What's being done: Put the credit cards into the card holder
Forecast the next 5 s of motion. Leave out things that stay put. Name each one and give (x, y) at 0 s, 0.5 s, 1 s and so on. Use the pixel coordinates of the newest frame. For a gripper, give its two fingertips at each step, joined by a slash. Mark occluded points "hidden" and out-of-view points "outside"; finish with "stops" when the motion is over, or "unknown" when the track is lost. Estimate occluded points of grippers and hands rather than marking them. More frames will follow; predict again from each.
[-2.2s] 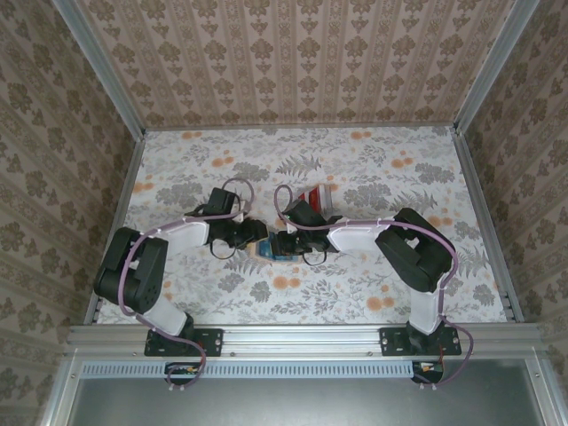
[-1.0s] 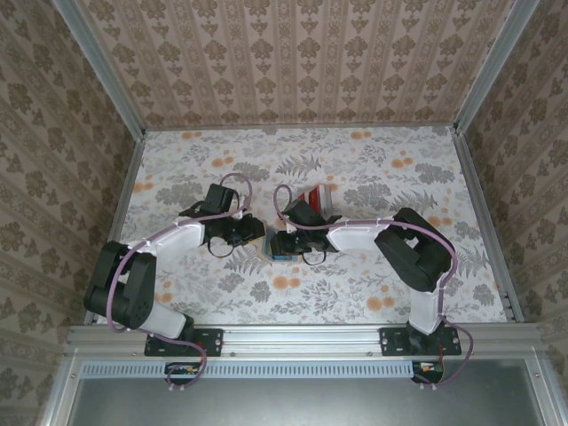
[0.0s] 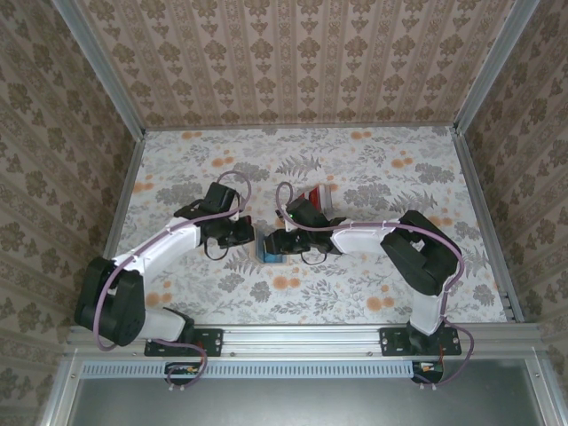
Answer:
beige card holder with clear sleeves: (272, 246) (268, 246) (265, 246) (265, 246) (265, 246) (265, 246) (265, 246) (265, 246) (265, 246) (264, 249) (262, 252)
robot's left gripper: (251, 237)/(252, 237) (247, 237)/(247, 237) (246, 236)/(246, 236) (246, 236)/(246, 236) (246, 236)/(246, 236) (245, 236)/(245, 236) (245, 235)/(245, 235) (245, 235)/(245, 235) (245, 235)/(245, 235) (241, 244)/(241, 244) (235, 250)/(235, 250)
robot's right gripper: (266, 248)/(274, 247) (253, 246)/(262, 246) (251, 246)/(261, 246) (252, 246)/(259, 246) (254, 246)/(261, 246) (256, 246)/(265, 246) (259, 245)/(266, 245) (270, 248)/(273, 248) (267, 246)/(272, 247) (249, 241)/(257, 241) (266, 250)/(277, 249)

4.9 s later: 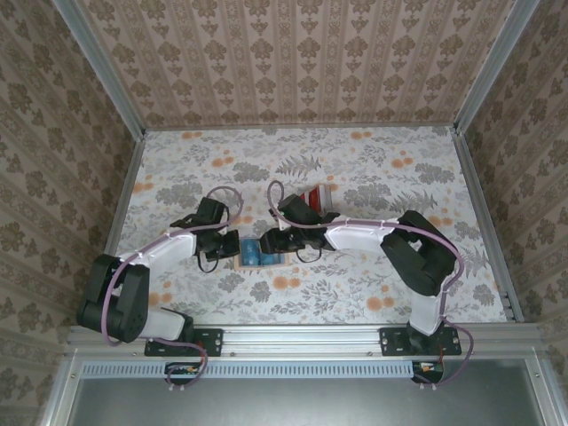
robot's left gripper: (235, 251)/(236, 251) (236, 250)/(236, 250) (236, 250)/(236, 250) (237, 250)/(237, 250) (238, 251)/(238, 251) (235, 252)/(241, 250) (230, 251)/(239, 248) (235, 245)/(243, 242) (229, 243)/(236, 240) (215, 249)/(223, 245) (216, 250)/(224, 245)
robot's right gripper: (262, 247)/(272, 246) (272, 254)/(283, 253) (271, 253)/(282, 252) (271, 253)/(282, 252) (269, 249)/(280, 248) (265, 248)/(276, 247) (260, 246)/(271, 245) (252, 243)/(262, 243) (249, 244)/(259, 244) (244, 249)/(254, 249) (263, 254)/(275, 252)

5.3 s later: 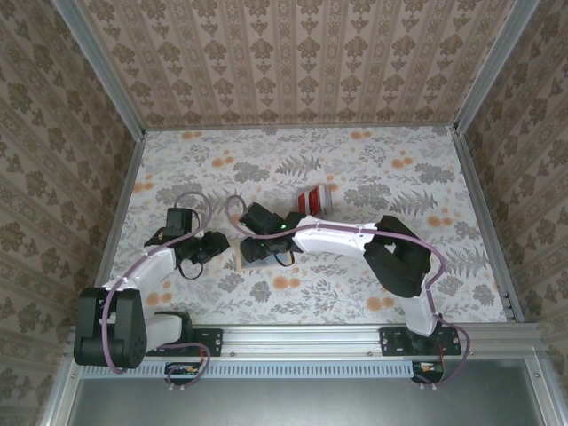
robot's left gripper: (219, 250)/(226, 245) (219, 249)/(227, 245) (220, 249)/(227, 245) (222, 248)/(229, 245) (235, 240)/(237, 239) (250, 241)/(250, 241) (250, 240)/(250, 240) (251, 238)/(251, 238) (237, 205)/(240, 203) (238, 197)/(241, 196) (252, 209)/(257, 207)
robot's right gripper: (248, 251)/(261, 245) (247, 256)/(261, 248) (245, 258)/(260, 248) (255, 254)/(261, 251) (254, 249)/(261, 248) (255, 248)/(263, 247) (274, 238)/(284, 236) (284, 249)/(294, 247) (296, 237)/(307, 235) (321, 224)/(335, 225) (320, 194)/(335, 196)

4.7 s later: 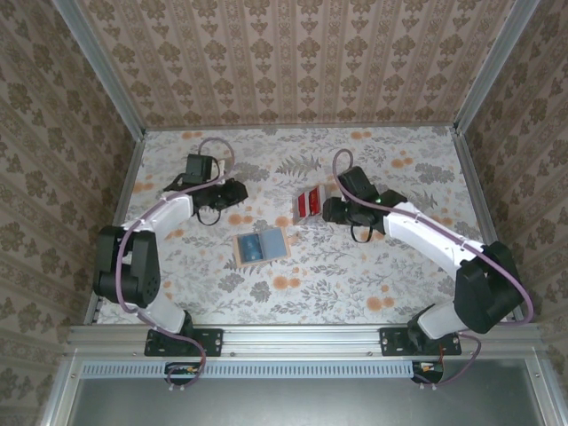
blue credit card: (317, 199) (317, 199) (317, 199) (317, 199) (316, 201) (314, 201) (314, 201) (314, 200) (316, 198) (309, 203) (277, 235)
robot's left gripper: (242, 196)/(246, 195) (257, 212)/(261, 210) (275, 208)/(282, 207) (286, 201)/(293, 200) (291, 208)/(297, 207) (291, 210)/(297, 209) (292, 210)/(298, 209) (292, 210)/(298, 209) (290, 210)/(297, 209) (260, 207)/(267, 206) (230, 242)/(238, 239)
robot's right gripper: (327, 212)/(342, 214) (317, 195)/(332, 197) (326, 189)/(340, 191) (315, 194)/(329, 195) (308, 197)/(323, 198) (307, 195)/(321, 195) (314, 195)/(321, 195) (321, 193)/(322, 193) (328, 182)/(328, 182) (316, 199)/(316, 199) (277, 229)/(278, 229)

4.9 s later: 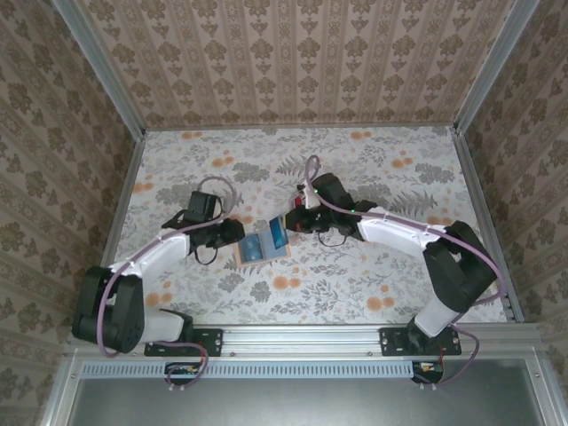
blue credit card: (279, 233) (269, 243) (263, 243) (268, 242) (269, 242) (268, 242) (268, 241) (267, 242) stops
robot's left gripper: (233, 236)/(242, 233) (233, 251)/(240, 248) stops
robot's right gripper: (284, 224)/(285, 224) (273, 238)/(274, 238) (269, 234)/(270, 235) (277, 235)/(277, 235) (275, 234)/(276, 234) (273, 229)/(273, 229) (274, 234)/(275, 234) (275, 236)/(276, 236) (272, 232)/(272, 232) (272, 233)/(272, 233) (273, 237)/(273, 237)

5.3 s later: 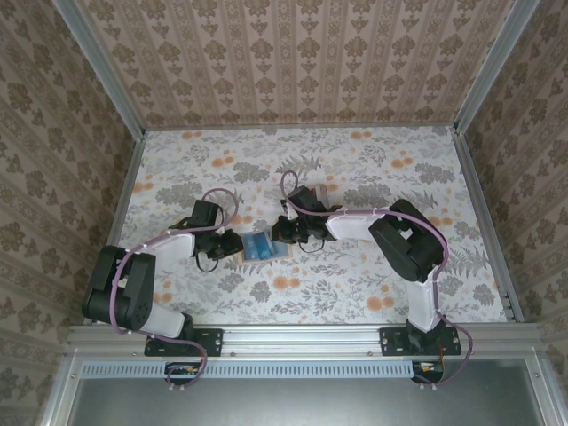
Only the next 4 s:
robot's right gripper: (272, 238)/(272, 238) (272, 232)/(272, 233) (268, 236)/(269, 236) (265, 237)/(270, 238) (268, 241)/(276, 243) (271, 243)/(282, 244) (268, 248)/(279, 248) (265, 249)/(273, 250) (270, 247)/(270, 247)

